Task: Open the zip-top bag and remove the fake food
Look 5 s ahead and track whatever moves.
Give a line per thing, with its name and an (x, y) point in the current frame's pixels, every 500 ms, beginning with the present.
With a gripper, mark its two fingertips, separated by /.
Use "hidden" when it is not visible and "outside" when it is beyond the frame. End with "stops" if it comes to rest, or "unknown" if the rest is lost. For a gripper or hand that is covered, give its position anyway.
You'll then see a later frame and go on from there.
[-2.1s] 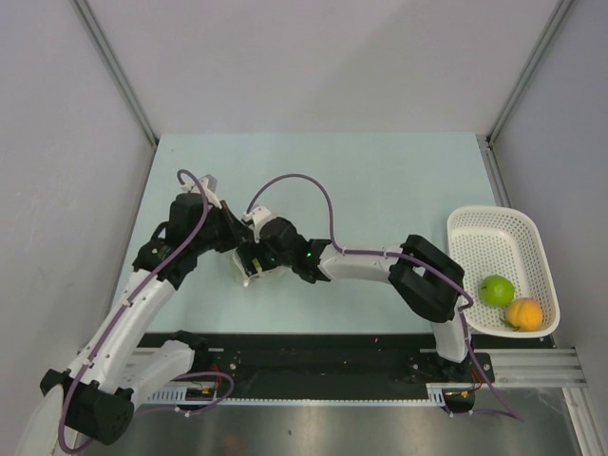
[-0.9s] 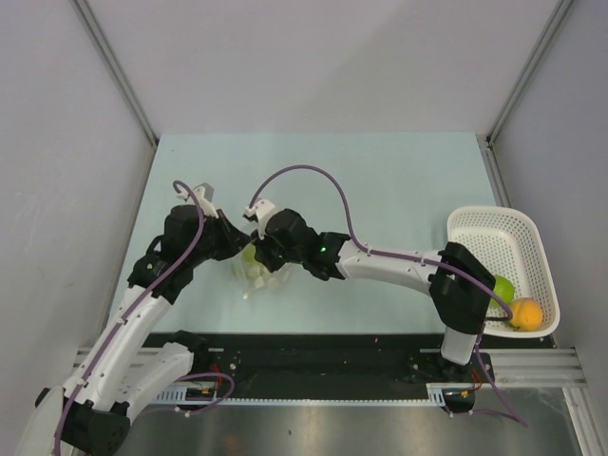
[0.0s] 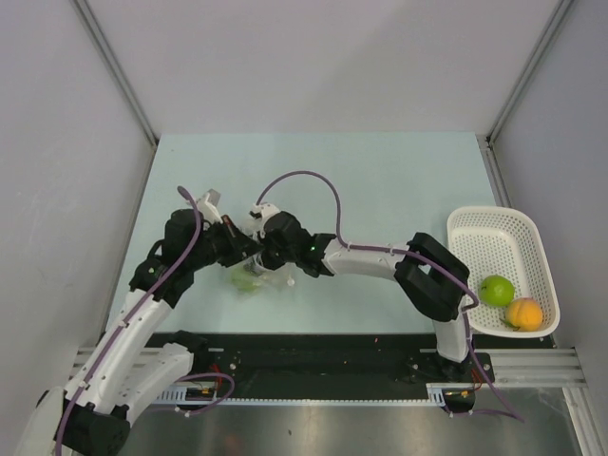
clear zip-top bag: (259, 266) (256, 268) (259, 266) (261, 254) (266, 255) (267, 263) (267, 265) (263, 266) (261, 271) (263, 263) (266, 258)
light green fake cabbage: (248, 275) (241, 277) (247, 274) (253, 248) (257, 252) (263, 268) (261, 270) (257, 263) (257, 247) (262, 243) (373, 197)
dark green fake bell pepper: hidden hidden hidden hidden hidden hidden hidden hidden (259, 280) (260, 264) (263, 255)
robot's left gripper: (262, 246)/(262, 246) (261, 251)/(261, 251) (251, 254)/(251, 254) (240, 245)/(240, 245) (240, 242)/(240, 242) (250, 250)/(250, 250) (250, 250)/(250, 250) (249, 251)/(249, 251) (242, 243)/(242, 243) (243, 249)/(243, 249) (248, 246)/(248, 246)
robot's right gripper: (245, 268)/(261, 259) (232, 280)/(253, 270) (244, 276)/(248, 273) (253, 255)/(261, 248) (255, 259)/(270, 252) (248, 276)/(271, 259) (252, 272)/(269, 259) (260, 266)/(260, 265) (267, 239)/(268, 238) (268, 242)/(270, 240) (368, 185)/(372, 185)

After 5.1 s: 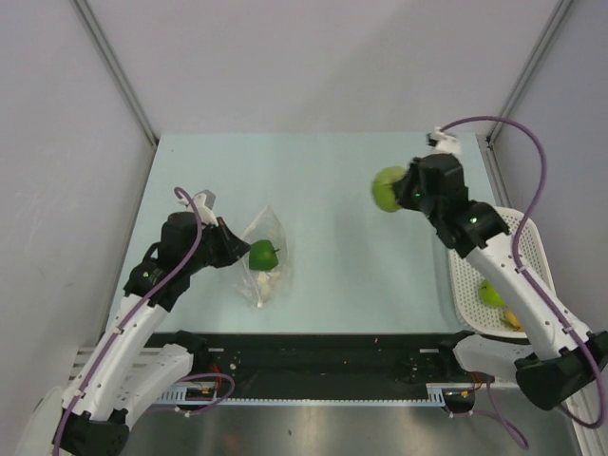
clear zip-top bag: (266, 257) (268, 258) (270, 258) (275, 259) (278, 268) (286, 269) (288, 268) (289, 273) stops
light green fake cabbage: (391, 189) (486, 254) (483, 262) (504, 256) stops
dark green fake bell pepper: (263, 255) (264, 255) (265, 256) (268, 258) (274, 264) (278, 262) (273, 267) (277, 271) (277, 271) (277, 271) (274, 266)
robot's left gripper: (248, 246)/(248, 246) (252, 246)/(252, 246) (255, 247)/(255, 247) (258, 246)/(258, 246) (260, 246)/(260, 246) (266, 249)/(273, 247) (253, 251)/(257, 250) (257, 276)/(264, 273) (248, 274)/(264, 267) (255, 286)/(269, 278) (263, 277)/(263, 277)
robot's right gripper: (398, 187)/(402, 187) (494, 254)/(498, 258) (461, 239)/(492, 258) (316, 222)/(331, 216) (267, 249)/(273, 245) (269, 249)/(278, 247) (265, 256)/(288, 249) (265, 269)/(288, 259) (265, 265)/(281, 258) (268, 266)/(288, 260) (277, 266)/(296, 260)

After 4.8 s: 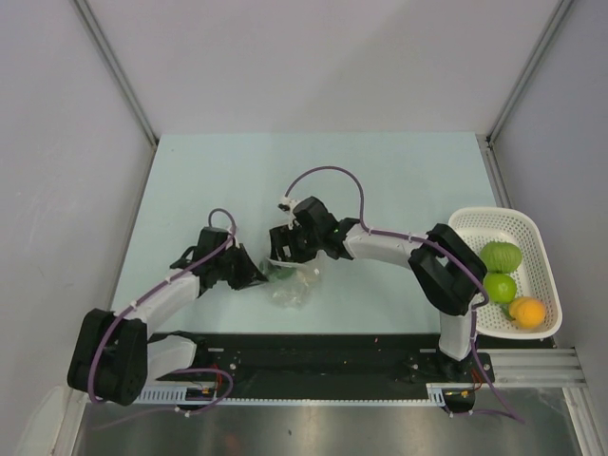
clear zip-top bag: (291, 278) (291, 275) (288, 271) (287, 264) (293, 258) (295, 256) (292, 258) (289, 261) (285, 259) (285, 256) (285, 252)
dark green fake bell pepper: (277, 271) (269, 263) (264, 258) (267, 252) (275, 248) (276, 245) (276, 245) (273, 247) (271, 245) (276, 239) (279, 235)
robot's left gripper: (265, 280)/(265, 279) (265, 276)/(265, 276) (265, 280)/(265, 280) (256, 262)/(256, 262) (259, 256)/(259, 256) (270, 246)/(270, 246) (267, 255)/(267, 255) (249, 256)/(265, 253) (243, 251)/(256, 247) (253, 246)/(256, 246) (257, 247)/(257, 247)
robot's right gripper: (271, 267)/(291, 260) (275, 273)/(294, 265) (266, 272)/(282, 266) (284, 263)/(284, 263) (280, 259)/(292, 255) (275, 257)/(293, 251) (271, 267)/(290, 248) (276, 261)/(294, 238) (273, 265)/(289, 241) (270, 261)/(286, 239) (275, 248)/(284, 238)

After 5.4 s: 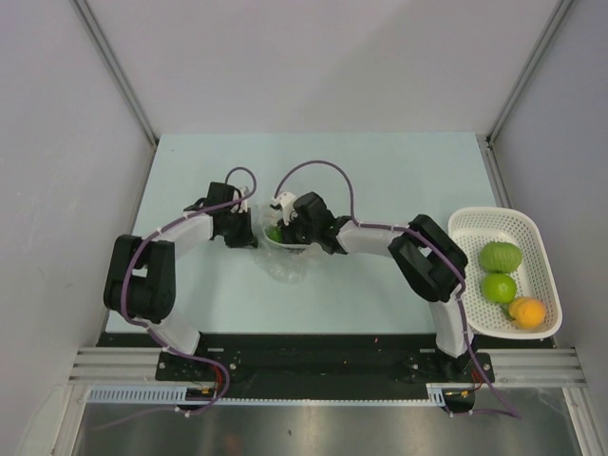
clear zip-top bag: (285, 248) (287, 245) (281, 238) (285, 237) (282, 243) (288, 242) (305, 234) (304, 237) (305, 238) (310, 242) (308, 244)
dark green fake bell pepper: (280, 234) (281, 235) (275, 236) (275, 239) (280, 241) (286, 236) (296, 227) stops
robot's left gripper: (255, 246)/(255, 246) (249, 241)/(249, 241) (240, 231)/(240, 231) (249, 230)/(249, 230) (234, 248)/(237, 248) (233, 236)/(248, 234) (274, 222)/(288, 220) (307, 204)/(327, 203) (297, 203)/(321, 205) (310, 212)/(310, 212) (308, 217)/(308, 217)
robot's right gripper: (283, 245)/(284, 245) (291, 248)/(292, 248) (294, 243)/(294, 243) (308, 230)/(308, 230) (292, 251)/(302, 244) (286, 262)/(306, 251) (327, 208)/(348, 208) (331, 220)/(335, 220) (333, 220)/(338, 220) (319, 219)/(330, 219) (301, 234)/(318, 236)

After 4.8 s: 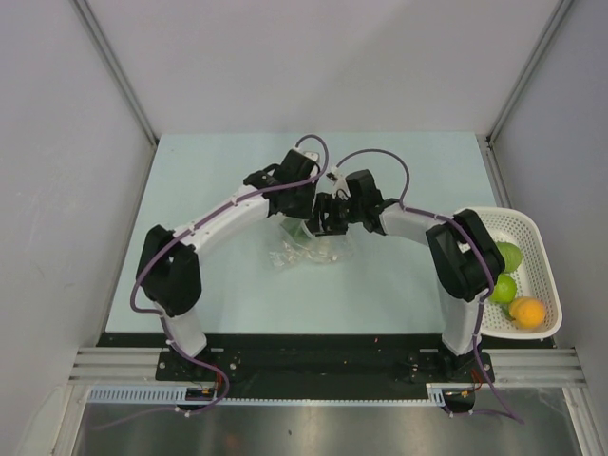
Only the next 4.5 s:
clear zip-top bag: (310, 243) (307, 244) (305, 242) (304, 243) (303, 245) (307, 243) (275, 240) (270, 239) stops
dark green fake bell pepper: (295, 229) (293, 228) (291, 227) (294, 229) (300, 233) (324, 214) (440, 204) (467, 232) hidden hidden
robot's left gripper: (309, 215)/(309, 215) (305, 218)/(310, 219) (281, 203)/(282, 203) (281, 223)/(281, 223) (281, 229)/(281, 229) (279, 242)/(279, 242) (243, 239)/(246, 239) (244, 206)/(264, 207) (290, 208)/(319, 220) (220, 181)/(244, 199)
robot's right gripper: (303, 231)/(316, 233) (298, 237)/(315, 240) (295, 229)/(310, 234) (292, 231)/(307, 236) (291, 231)/(304, 237) (313, 213)/(333, 215) (428, 198)/(453, 212) (453, 226)/(483, 244) (410, 220)/(445, 227) (395, 216)/(425, 216)

